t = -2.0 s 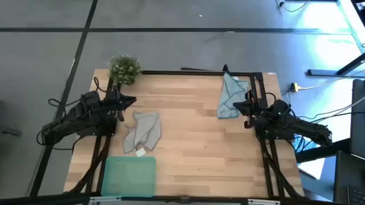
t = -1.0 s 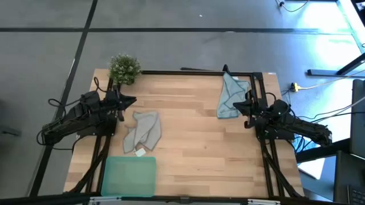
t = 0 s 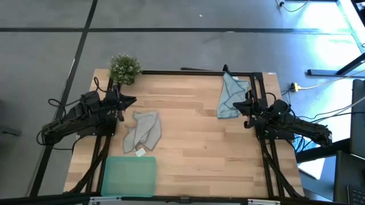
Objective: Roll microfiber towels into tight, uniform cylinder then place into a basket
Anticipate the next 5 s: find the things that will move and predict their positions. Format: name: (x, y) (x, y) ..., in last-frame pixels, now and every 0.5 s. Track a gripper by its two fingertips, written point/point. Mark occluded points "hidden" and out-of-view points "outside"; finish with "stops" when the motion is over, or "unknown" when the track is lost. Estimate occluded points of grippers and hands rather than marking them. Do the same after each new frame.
robot's left gripper: (137, 98)/(137, 100) (136, 97)/(137, 99) (133, 89)/(133, 89) (140, 91)/(140, 91) (133, 106)/(133, 106) (132, 109)/(134, 109) (132, 110)/(135, 111) (135, 112)/(138, 113) (133, 112)/(136, 113) (131, 115)/(134, 116) (135, 112)/(137, 113)

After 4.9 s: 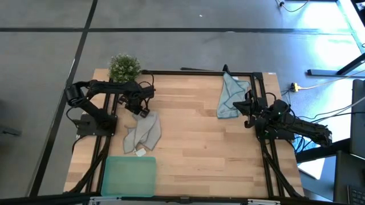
gray microfiber towel: (143, 132) (143, 132) (143, 131) (144, 130) (145, 128) (157, 112) (168, 96) (168, 99) (169, 100) (169, 101) (172, 104)
robot's left gripper: (134, 112)/(136, 113) (134, 113)/(136, 114) (133, 112)/(135, 113) (135, 113)/(136, 114) (148, 104)/(148, 104) (166, 85)/(166, 85) (171, 84)/(171, 84) (171, 91)/(171, 91) (170, 93)/(170, 93) stops
robot's right gripper: (233, 104)/(233, 103) (233, 104)/(233, 103) (233, 104)/(233, 103) (233, 104)/(233, 103) (233, 104)/(233, 103) (234, 100)/(234, 99) (214, 91)/(215, 90) (195, 89)/(195, 88) (181, 89)/(181, 85) (174, 94)/(174, 89) (172, 97)/(170, 94)

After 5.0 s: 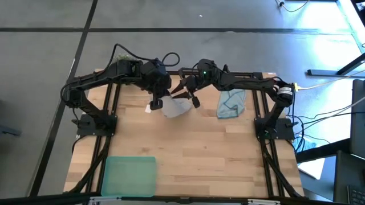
gray microfiber towel: (172, 104) (172, 104) (172, 104) (172, 102) (172, 101) (172, 99) (172, 98) (172, 97) (171, 96) (173, 93) (179, 76)
robot's left gripper: (169, 95)/(169, 95) (169, 93)/(169, 93) (170, 91)/(170, 91) (168, 85)/(168, 85) (166, 78)/(166, 78) (165, 69)/(165, 69) (162, 66)/(162, 66) (160, 64)/(160, 64) (160, 64)/(160, 64) (155, 63)/(155, 63) (151, 53)/(151, 53)
robot's right gripper: (172, 97)/(170, 94) (173, 97)/(171, 93) (174, 99)/(173, 95) (176, 101)/(174, 97) (177, 101)/(177, 99) (179, 102)/(178, 101) (180, 104)/(180, 103) (183, 106)/(182, 105) (186, 108)/(186, 107) (190, 93)/(190, 93) (200, 63)/(200, 63)

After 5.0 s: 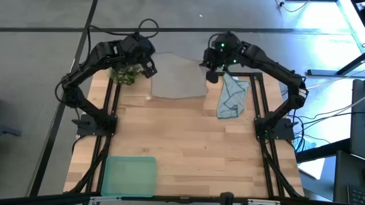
gray microfiber towel: (179, 76) (178, 69) (179, 95) (181, 111) (182, 116) stops
robot's left gripper: (151, 53)/(151, 53) (154, 55)/(154, 55) (152, 85)/(152, 85) (149, 110)/(149, 110) (151, 118)/(151, 118) (155, 123)/(155, 123) (153, 110)/(153, 110) (154, 106)/(154, 106) (155, 100)/(157, 102) (158, 109)/(160, 112) (156, 114)/(157, 116)
robot's right gripper: (200, 63)/(200, 63) (201, 64)/(201, 63) (201, 93)/(201, 93) (198, 110)/(198, 109) (203, 119)/(203, 119) (206, 120)/(206, 120) (202, 107)/(202, 107) (200, 102)/(200, 102) (200, 100)/(199, 97) (202, 117)/(202, 114) (206, 124)/(206, 121)

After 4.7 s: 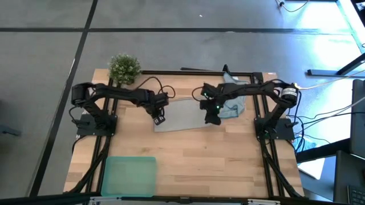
robot's left gripper: (157, 113)/(158, 115) (156, 115)/(157, 117) (157, 125)/(158, 127) (159, 116)/(160, 118) (157, 118)/(158, 120) (160, 127)/(161, 129) (158, 120)/(160, 122) (155, 126)/(156, 128) (161, 127)/(162, 129) (161, 129)/(162, 131) (164, 132)/(165, 134)
robot's right gripper: (206, 123)/(205, 120) (206, 122)/(206, 119) (203, 116)/(204, 113) (198, 113)/(199, 110) (203, 118)/(203, 115) (201, 108)/(201, 104) (198, 112)/(199, 109) (202, 109)/(203, 105) (200, 100)/(201, 96) (204, 110)/(204, 107) (199, 106)/(200, 103)

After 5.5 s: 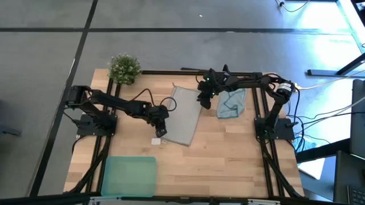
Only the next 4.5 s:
robot's left gripper: (165, 125)/(165, 127) (164, 129)/(165, 131) (166, 130)/(167, 133) (167, 131)/(168, 134) (164, 122)/(165, 125) (162, 112)/(163, 115) (160, 114)/(160, 117) stops
robot's right gripper: (197, 101)/(198, 98) (200, 103)/(201, 100) (200, 102)/(200, 99) (198, 100)/(198, 97) (201, 112)/(200, 109) (203, 135)/(200, 131) (198, 141)/(195, 137) (196, 141)/(194, 138) (196, 143)/(194, 140) (192, 136)/(192, 136)

